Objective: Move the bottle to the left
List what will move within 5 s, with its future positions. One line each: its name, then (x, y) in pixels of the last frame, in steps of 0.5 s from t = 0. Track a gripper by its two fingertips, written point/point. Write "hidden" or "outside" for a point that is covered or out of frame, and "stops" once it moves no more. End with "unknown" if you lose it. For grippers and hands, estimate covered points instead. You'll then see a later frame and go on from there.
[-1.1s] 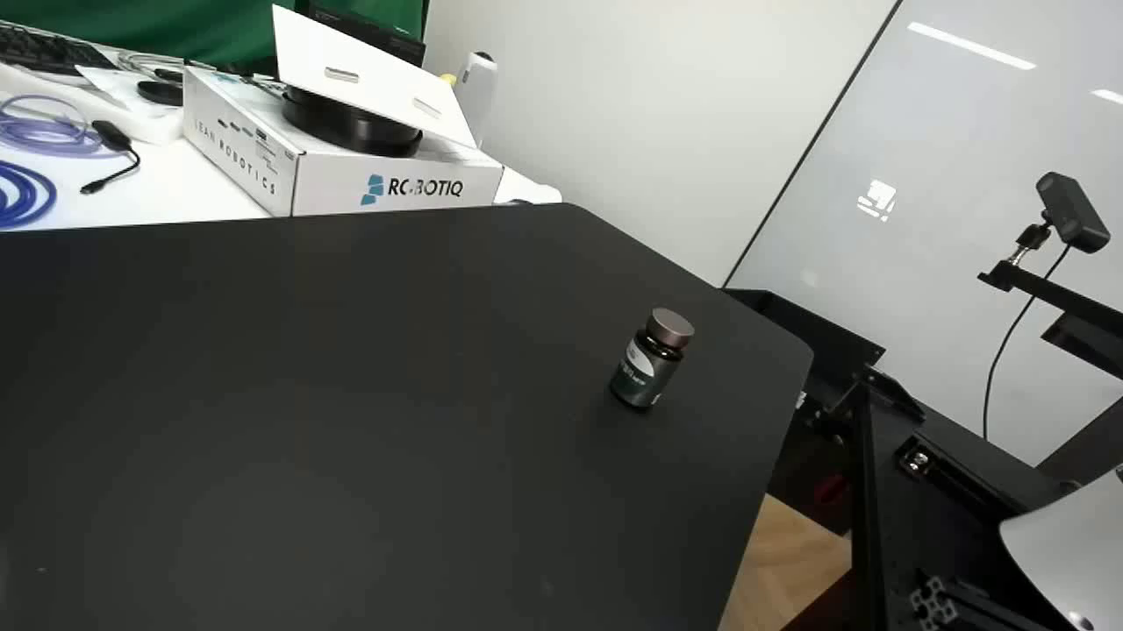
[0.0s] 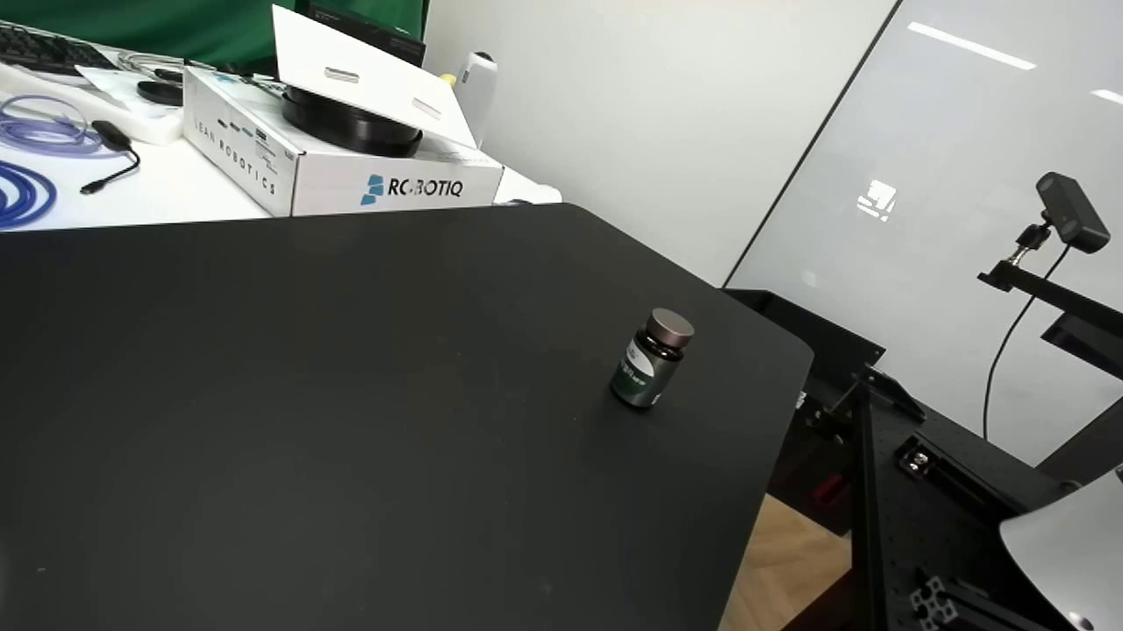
small dark bottle with green label: (651, 359) (651, 359) (651, 359) (651, 359) (651, 359) (651, 359) (651, 359) (651, 359) (651, 359) (643, 337) (635, 315)
black two-finger gripper: outside outside (753, 158)/(763, 174) (722, 213)/(727, 223) (711, 244)/(712, 256) (705, 269)/(704, 285) (698, 294)/(695, 314) (684, 307)/(680, 332) (676, 315)/(674, 337) (666, 294)/(667, 316) (656, 272)/(661, 295)

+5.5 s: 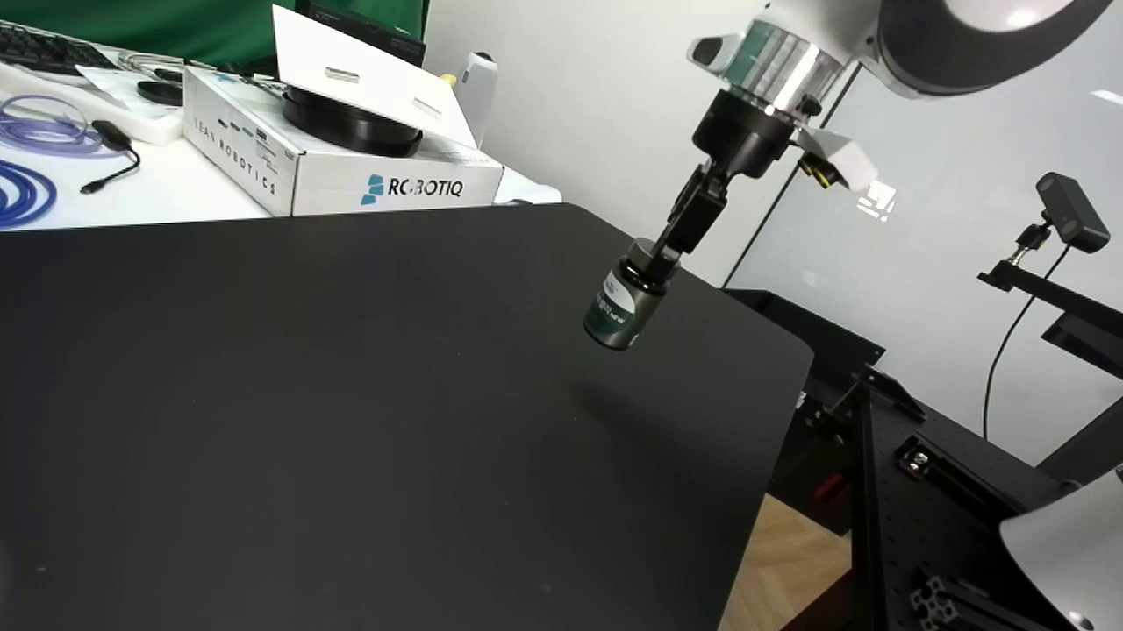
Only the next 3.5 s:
small dark bottle with green label: (628, 294) (525, 351) (427, 459) (391, 571) (407, 594) (411, 606) (415, 612) (420, 612)
black two-finger gripper: (648, 252)/(654, 275) (553, 286)/(562, 331) (465, 366)/(478, 443) (429, 463)/(446, 564) (431, 478)/(453, 595) (417, 458)/(451, 620) (460, 385)/(523, 542) (552, 265)/(660, 376)

